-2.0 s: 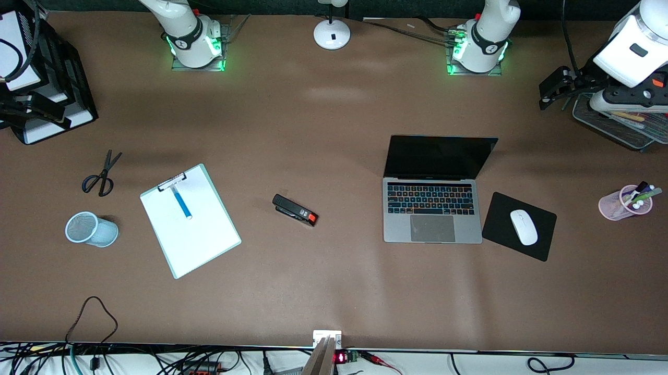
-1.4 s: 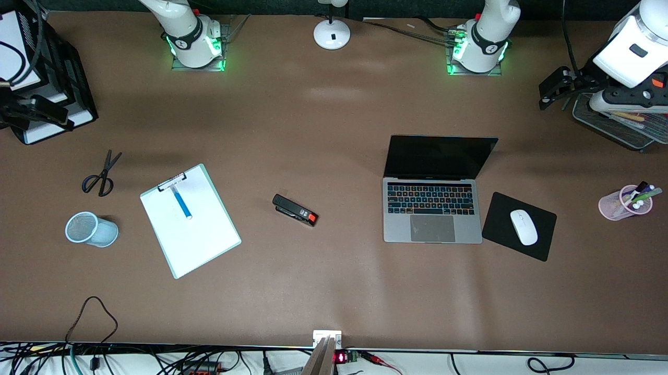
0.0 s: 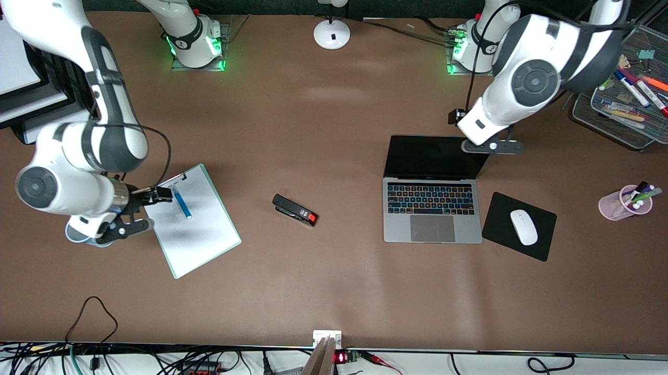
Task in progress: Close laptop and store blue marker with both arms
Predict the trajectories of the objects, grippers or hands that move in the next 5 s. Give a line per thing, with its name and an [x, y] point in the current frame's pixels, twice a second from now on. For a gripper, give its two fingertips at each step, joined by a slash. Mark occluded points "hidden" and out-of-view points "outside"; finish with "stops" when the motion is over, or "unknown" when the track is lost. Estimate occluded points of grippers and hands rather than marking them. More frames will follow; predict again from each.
silver laptop: [436, 189] [436, 189] [436, 189] [436, 189] [435, 195] [433, 203] [432, 209] stops
blue marker: [181, 201] [181, 201] [181, 201] [181, 201] [181, 201] [181, 201] [180, 201] [165, 207] [149, 213] [99, 224] [61, 229]
robot's left gripper: [457, 123]/[491, 124] [447, 127]/[478, 128] [443, 125]/[473, 127] [439, 134]/[469, 135] [438, 147]/[468, 148] [436, 164]/[465, 164] [434, 181]/[463, 181] [430, 196]/[458, 195] [426, 206]/[453, 205] [421, 213]/[447, 212] [421, 217]/[447, 216]
robot's right gripper: [138, 209]/[168, 199] [155, 219]/[182, 208] [170, 225]/[192, 213] [177, 224]/[194, 214] [178, 222]/[193, 214] [182, 219]/[190, 215] [182, 219]/[190, 215] [184, 218]/[188, 216] [160, 232]/[165, 229] [89, 231]/[95, 227] [69, 234]/[74, 228]

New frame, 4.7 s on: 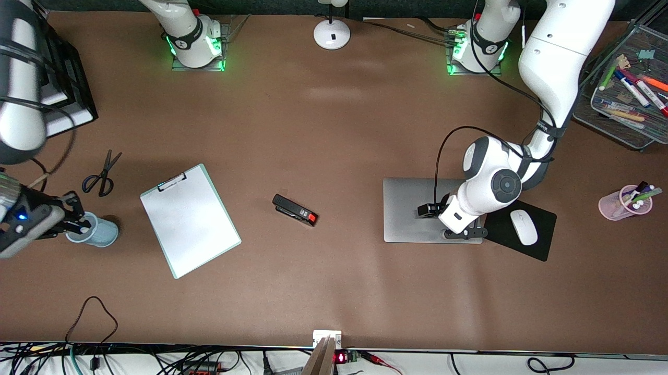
blue marker: [81, 227] [54, 230] [45, 229] [55, 224] [65, 221] [73, 220] [79, 221] [83, 222] stops
robot's left gripper: [420, 214]/[446, 213] [424, 218]/[450, 216] [459, 211]/[491, 209] [501, 199]/[537, 194] [528, 169]/[569, 163] [534, 136]/[580, 132] [535, 117]/[582, 113] [531, 108]/[577, 106] [529, 107]/[574, 105] [536, 109]/[581, 108] [543, 110]/[588, 112]
robot's right gripper: [82, 231]/[88, 226] [58, 235]/[63, 229] [46, 235]/[51, 228] [68, 228]/[72, 222] [67, 222]/[70, 216] [79, 222]/[82, 216] [85, 221]/[87, 216] [92, 222]/[94, 217] stops

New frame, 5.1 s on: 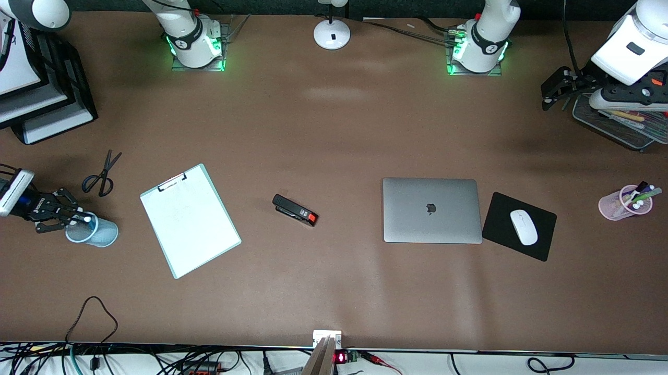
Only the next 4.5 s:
robot's left gripper: [544, 108]/[589, 110] [543, 106]/[588, 108] [539, 109]/[583, 112] [537, 109]/[582, 112] [538, 110]/[582, 112] [537, 115]/[582, 118] stops
robot's right gripper: [90, 224]/[93, 218] [79, 232]/[90, 209] [50, 221]/[64, 189] [46, 212]/[58, 177] [63, 217]/[78, 180] [75, 193]/[106, 166] [80, 163]/[116, 153] [45, 134]/[85, 131] [41, 129]/[82, 128] [37, 109]/[78, 110]

